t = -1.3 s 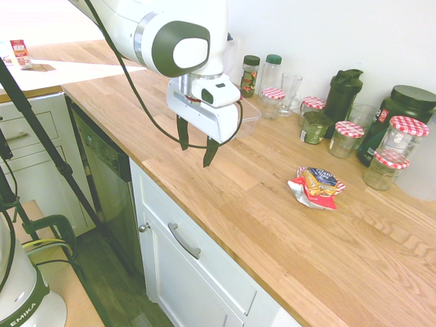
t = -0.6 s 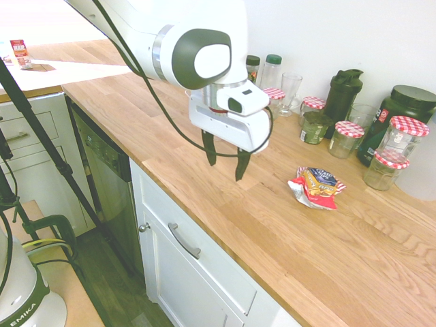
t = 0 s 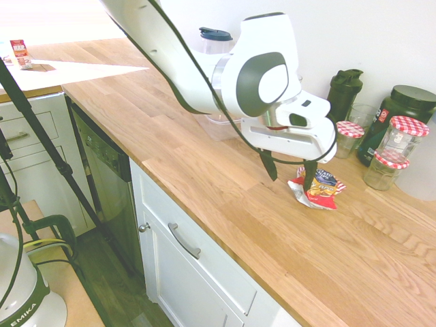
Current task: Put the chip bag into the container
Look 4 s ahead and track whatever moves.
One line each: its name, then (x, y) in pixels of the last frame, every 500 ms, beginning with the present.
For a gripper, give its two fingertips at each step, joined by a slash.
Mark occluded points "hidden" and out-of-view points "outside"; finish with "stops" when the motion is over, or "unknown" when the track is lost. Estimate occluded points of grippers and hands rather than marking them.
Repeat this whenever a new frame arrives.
chip bag: (316, 188) (316, 188) (316, 188) (318, 188) (309, 175) (270, 133) (232, 92) (219, 99) (218, 110)
gripper: (306, 188)/(275, 177) (323, 180)/(292, 172) (320, 183)/(294, 176) (314, 188)/(305, 185) (309, 174)/(309, 174) (271, 99)/(271, 99) (224, 79)/(224, 79) (212, 94)/(212, 94) (214, 107)/(214, 107)

